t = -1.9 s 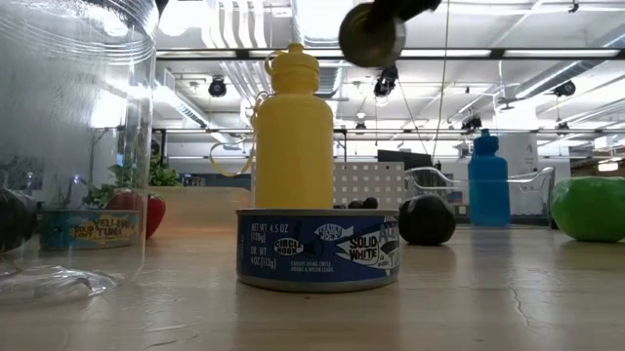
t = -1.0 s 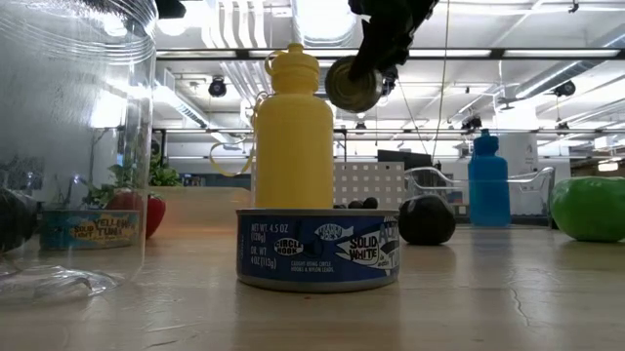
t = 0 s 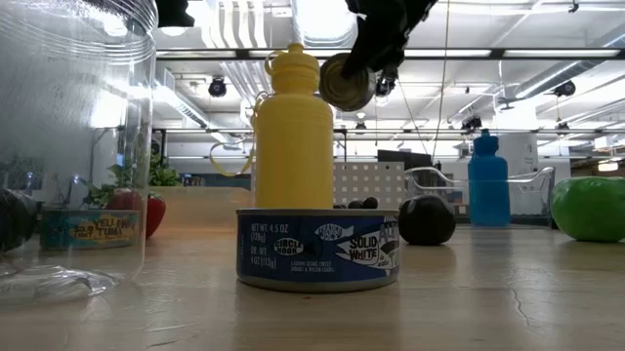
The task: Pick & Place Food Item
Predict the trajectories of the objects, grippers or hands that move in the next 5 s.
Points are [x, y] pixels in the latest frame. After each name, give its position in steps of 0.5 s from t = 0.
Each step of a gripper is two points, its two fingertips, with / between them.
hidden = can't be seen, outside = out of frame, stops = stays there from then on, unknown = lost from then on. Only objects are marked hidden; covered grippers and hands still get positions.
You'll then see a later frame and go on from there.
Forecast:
metal food can: [347, 82] [346, 80] [345, 79] [343, 78] [342, 77] [337, 76] [324, 74] [305, 64] [289, 53] [283, 47] [281, 46]
robot's left gripper: [195, 21]/[187, 7] [195, 21]/[187, 8] [195, 22]/[187, 6] [198, 26]/[184, 1] [198, 28]/outside [198, 27]/outside [201, 29]/[187, 2] [242, 45]/[245, 34] [263, 48]/[266, 34] [269, 38]/[271, 22] [267, 48]/[269, 34]
robot's right gripper: [345, 75]/[349, 81] [344, 74]/[348, 80] [341, 72]/[346, 78] [341, 72]/[346, 78] [341, 71]/[345, 77] [336, 71]/[340, 77] [322, 62]/[324, 68] [306, 45]/[306, 54] [293, 37]/[291, 46] [288, 41]/[285, 50] [287, 38]/[285, 47]

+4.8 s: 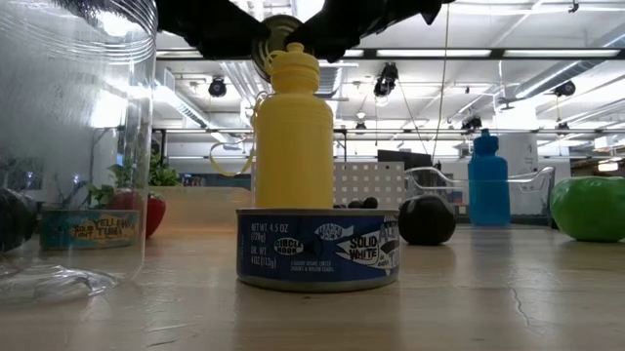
metal food can: [281, 48] [280, 44] [279, 39] [278, 37] [279, 39] [280, 41] [280, 42] [277, 41] [242, 51] [215, 83] [207, 124]
robot's left gripper: [267, 49]/[268, 35] [270, 48]/[274, 35] [288, 60]/[291, 55] [287, 55]/[290, 50] [286, 56]/[289, 52] [287, 57]/[289, 53] [286, 58]/[289, 54] [285, 57]/[288, 53] [247, 64]/[251, 58] [203, 97]/[212, 91] [203, 138]/[217, 136]
robot's right gripper: [287, 39]/[285, 48] [287, 38]/[284, 47] [286, 35]/[283, 44] [286, 33]/[283, 42] [286, 33]/[283, 45] [285, 25]/[280, 39] [286, 24]/[279, 40] outside/[293, 16] outside outside outside

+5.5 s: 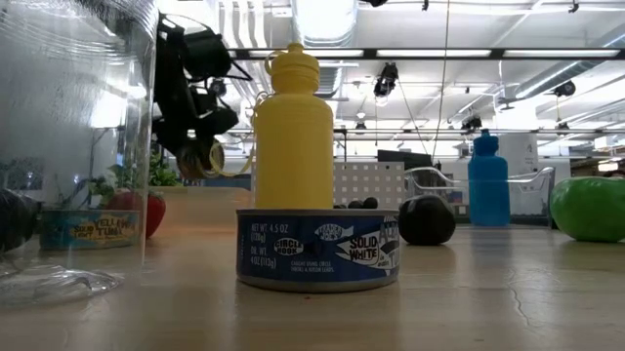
metal food can: [200, 158] [193, 175] [190, 187] [189, 197] [190, 206] [192, 211] stops
robot's left gripper: [192, 167]/[208, 167] [184, 183]/[200, 183] [182, 195]/[199, 195] [186, 193]/[202, 193] [184, 208]/[200, 209] [182, 211]/[204, 212] [179, 210]/[207, 211] [181, 205]/[207, 206] [187, 170]/[212, 169] [188, 137]/[210, 133] [200, 111]/[218, 103]

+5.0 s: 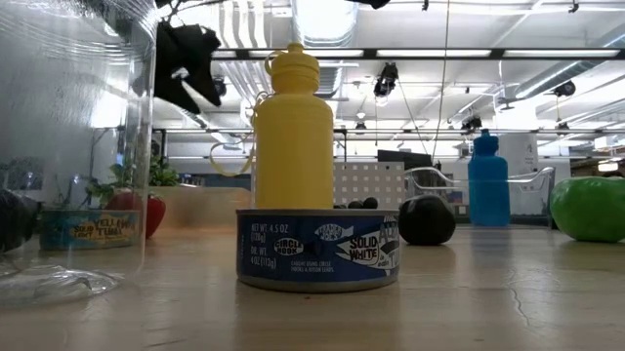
robot's left gripper: [200, 111]/[218, 103] [196, 97]/[210, 86] [193, 84]/[202, 69] [188, 73]/[198, 56] stops
robot's right gripper: outside outside outside/[337, 0] outside/[340, 6] [383, 33]/[357, 56] [376, 72]/[354, 93] [362, 111]/[341, 126] [361, 137]/[345, 143] [353, 192]/[340, 189] [351, 200]/[344, 195] [360, 206]/[353, 203]

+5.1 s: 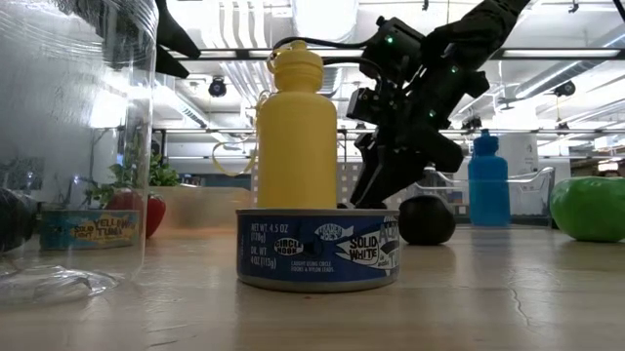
bunch of dark grapes: [360, 219] [360, 219] [360, 219] [360, 219] [362, 215] [363, 210] [367, 186] [374, 142] [370, 110] [371, 77] [379, 79]
robot's right gripper: [360, 206]/[353, 203] [358, 200]/[351, 196] [363, 200]/[355, 197] [361, 206]/[353, 203] [358, 206]/[355, 204] [357, 205]/[357, 205] [354, 149]/[354, 149] [364, 82]/[364, 82] [363, 60]/[363, 60] [362, 30]/[362, 30] [373, 40]/[373, 40]

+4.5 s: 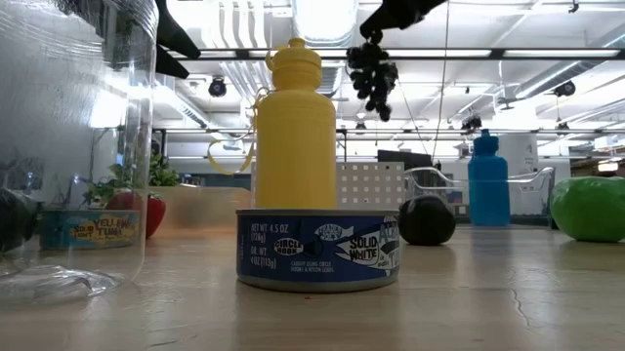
bunch of dark grapes: [371, 77] [379, 79] [370, 117] [362, 144] [367, 166] [371, 187] [372, 189] [372, 190] [372, 192] [372, 194] hidden
robot's right gripper: [362, 30]/[362, 30] [373, 40]/[373, 40] [368, 79]/[368, 79] [357, 107]/[357, 107] [361, 132]/[361, 132] [368, 150]/[368, 150] [370, 153]/[370, 153] [370, 153]/[370, 153] [369, 153]/[371, 152] [367, 155]/[373, 150] [372, 138]/[379, 132]

